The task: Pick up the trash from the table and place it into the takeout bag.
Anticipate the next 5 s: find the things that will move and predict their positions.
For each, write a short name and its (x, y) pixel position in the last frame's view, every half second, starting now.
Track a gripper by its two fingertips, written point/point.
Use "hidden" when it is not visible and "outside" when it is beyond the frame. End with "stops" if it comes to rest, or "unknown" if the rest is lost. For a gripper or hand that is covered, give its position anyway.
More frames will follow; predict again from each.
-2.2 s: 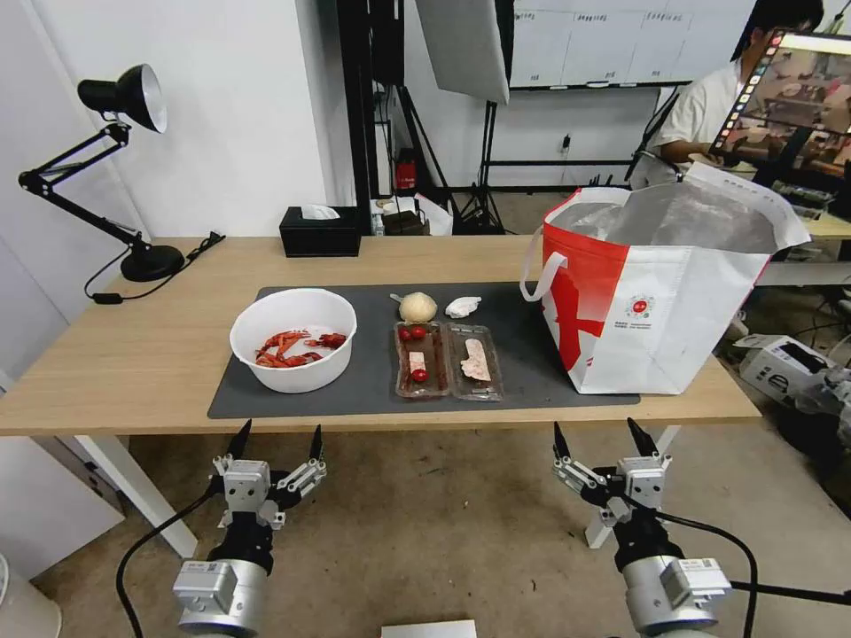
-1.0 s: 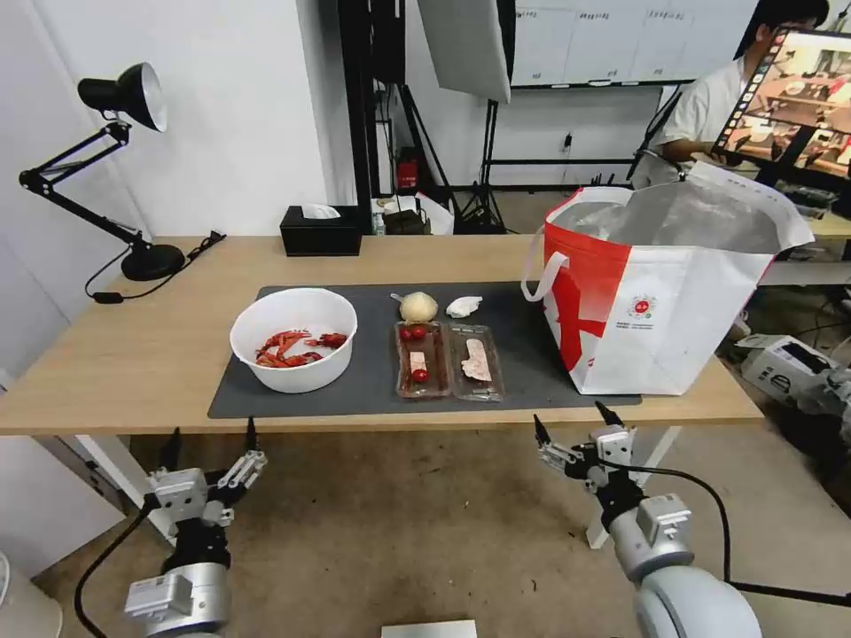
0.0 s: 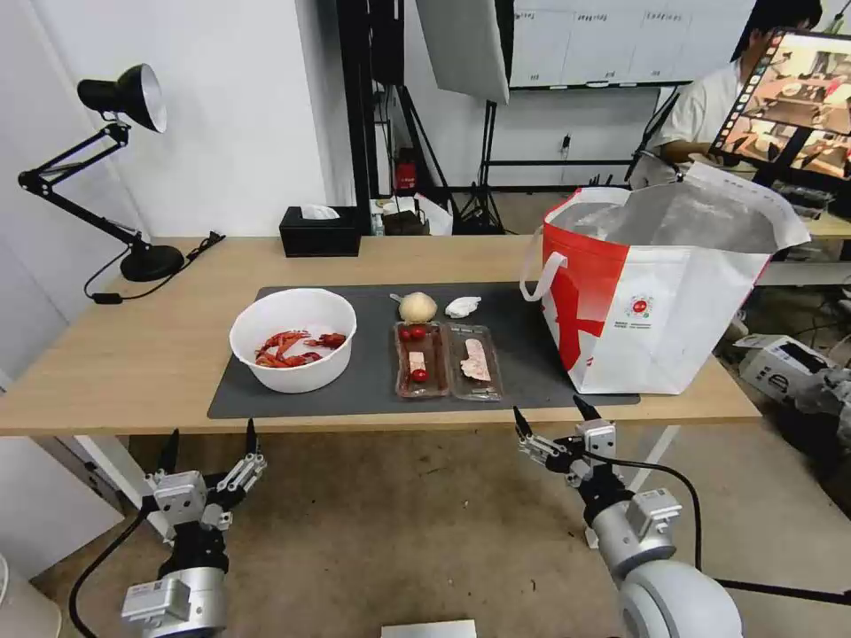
clear plastic clamshell food box: (447, 362) (447, 362) (447, 362) (447, 362) (447, 362) (447, 362) (447, 362) (447, 361) (447, 355) (442, 350) (430, 353)
robot's left gripper: (174, 434)/(252, 421) (173, 433)/(250, 420) (167, 441)/(245, 426) (158, 449)/(237, 432) (153, 448)/(233, 430) (151, 448)/(231, 429) (154, 449)/(233, 431) (153, 449)/(232, 431) (150, 453)/(229, 434) (144, 452)/(225, 433) (141, 451)/(222, 432)
robot's right gripper: (577, 399)/(517, 409) (541, 399)/(503, 375) (501, 406)/(487, 360) (489, 411)/(473, 366) (475, 408)/(459, 364) (468, 405)/(453, 361) (472, 405)/(456, 361) (469, 403)/(454, 358) (474, 388)/(461, 344) (482, 364)/(465, 323) (458, 345)/(439, 305)

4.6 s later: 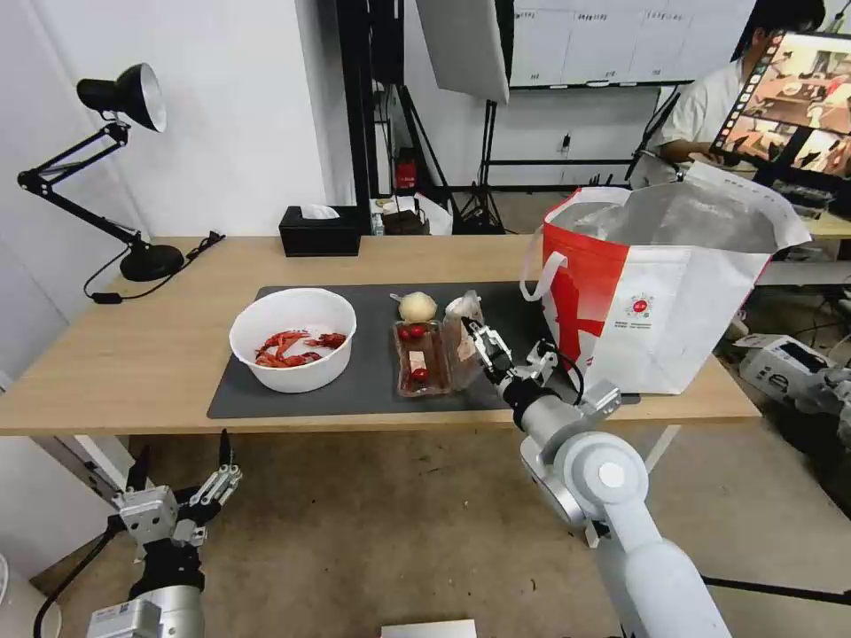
clear plastic clamshell food box: (440, 350) (428, 354) stops
robot's left gripper: (144, 451)/(225, 432) (140, 451)/(221, 433) (141, 452)/(222, 434) (133, 450)/(215, 431) (125, 447)/(209, 428) (154, 441)/(232, 429) (202, 418)/(269, 411) (278, 396)/(328, 388) (310, 389)/(349, 371) (333, 382)/(371, 363) (364, 384)/(401, 365)
robot's right gripper: (481, 360)/(464, 319) (448, 351)/(427, 312) (434, 375)/(409, 337) (447, 306)/(406, 296) (422, 283)/(389, 304) (408, 315)/(400, 322) (420, 321)/(419, 321) (426, 319)/(426, 319) (411, 324)/(411, 324) (411, 321)/(411, 321) (420, 319)/(420, 319)

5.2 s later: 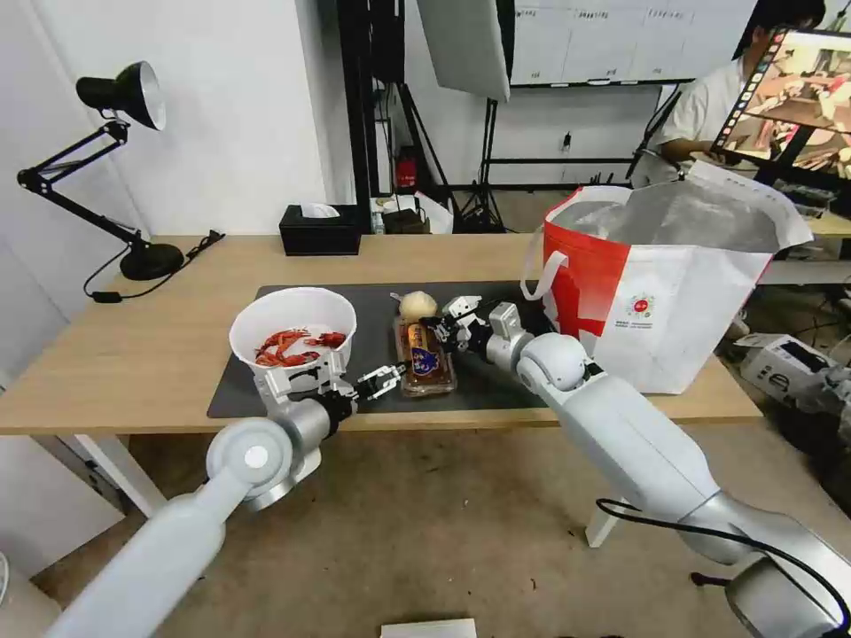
clear plastic clamshell food box: (424, 358) (424, 358) (424, 358) (424, 358) (423, 355) (422, 349) (412, 327) (379, 261) (403, 175) (532, 85) (653, 105)
robot's left gripper: (373, 380)/(410, 362) (384, 372)/(422, 353) (395, 374)/(432, 356) (395, 379)/(433, 362) (405, 374)/(424, 366) (410, 364)/(410, 364) (400, 335)/(401, 335) (364, 278)/(364, 278) (393, 189)/(393, 189) (534, 107)/(535, 107) (632, 144)/(633, 144)
robot's right gripper: (423, 320)/(422, 320) (425, 323)/(424, 323) (424, 320)/(424, 320) (423, 320)/(423, 321) (423, 320)/(423, 321) (422, 321)/(422, 321) (430, 306)/(430, 306) (500, 292)/(498, 292) (568, 335)/(534, 347) (615, 384)/(552, 402) (603, 399)/(542, 417)

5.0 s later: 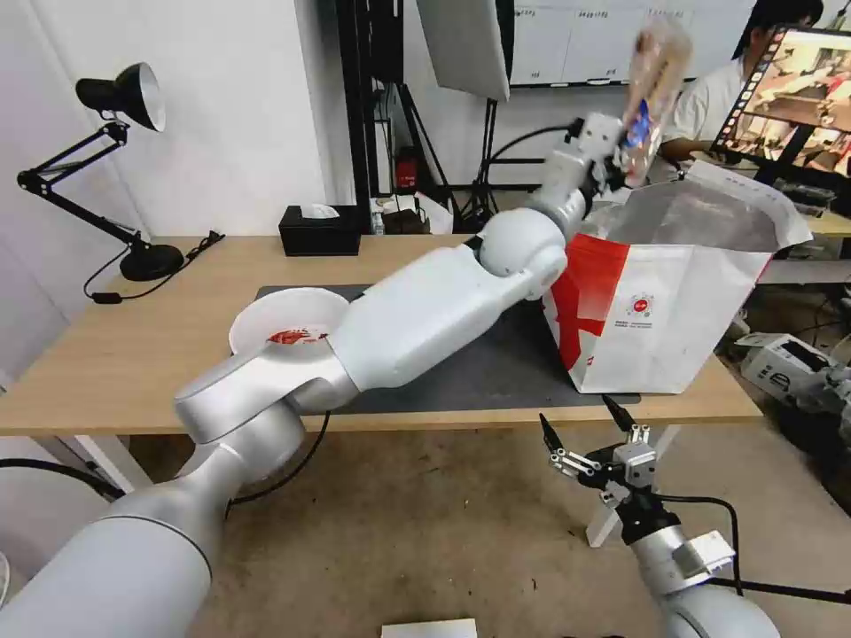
clear plastic clamshell food box: (653, 102) (662, 150) hidden hidden hidden hidden hidden hidden hidden hidden hidden
robot's left gripper: (631, 141)/(631, 141) (627, 177)/(631, 179) (585, 153)/(625, 169) (447, 177)/(508, 197) (356, 252)/(415, 270) (313, 327)/(374, 341) (279, 388)/(343, 398) (265, 416)/(329, 423) (261, 411)/(326, 419) (266, 413)/(330, 422) (271, 414)/(333, 425)
robot's right gripper: (603, 399)/(542, 417) (601, 401)/(540, 420) (591, 399)/(532, 418) (591, 386)/(530, 405) (586, 382)/(526, 401) (582, 388)/(522, 407) (582, 399)/(524, 415) (583, 409)/(527, 422) (580, 411)/(524, 424) (575, 391)/(519, 406) (521, 333)/(469, 349)

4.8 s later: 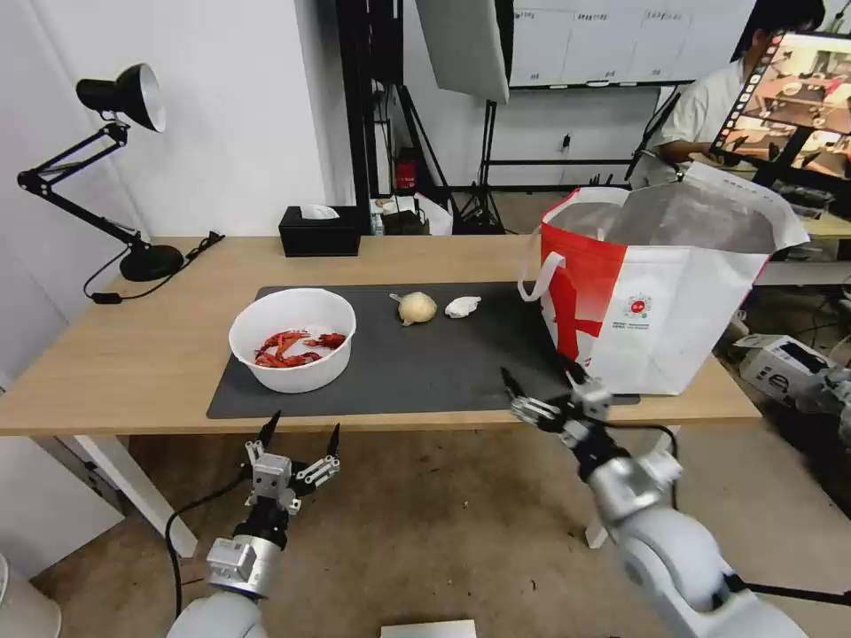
crumpled white tissue: (463, 307) (463, 307) (463, 307) hidden hidden (463, 307) (463, 307) hidden hidden hidden (617, 166)
robot's left gripper: (276, 415)/(337, 426) (265, 416)/(328, 425) (254, 418)/(319, 426) (247, 415)/(312, 422) (252, 416)/(316, 423) (254, 417)/(317, 425) (256, 419)/(320, 427) (262, 422)/(324, 430) stops
robot's right gripper: (549, 351)/(495, 367) (492, 321)/(441, 334) (490, 280)/(442, 287) (486, 288)/(441, 293) (488, 293)/(444, 297) (490, 300)/(446, 304) (479, 303)/(451, 306) (469, 304)/(465, 305) (476, 296)/(476, 296) (506, 255)/(506, 255) (613, 184)/(612, 184)

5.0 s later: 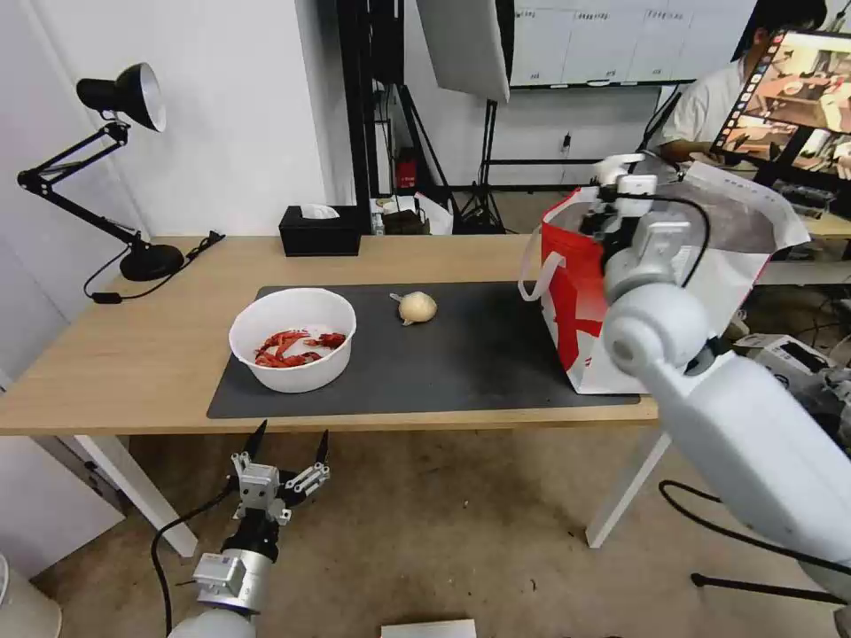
robot's left gripper: (264, 424)/(327, 433) (262, 423)/(325, 432) (260, 423)/(323, 431) (257, 421)/(321, 428) (247, 419)/(312, 425) (228, 435)/(295, 441) (236, 447)/(302, 455) (240, 448)/(306, 456) (241, 447)/(306, 456) (241, 447)/(306, 456) (238, 441)/(305, 450)
robot's right gripper: (613, 184)/(612, 184) (646, 189)/(622, 189) (659, 196)/(598, 196) (657, 180)/(587, 179) (613, 228)/(546, 231) (599, 333)/(536, 345) (596, 416)/(537, 426) (592, 424)/(534, 434) (592, 426)/(534, 436) (586, 432)/(528, 443) (498, 298)/(445, 307)

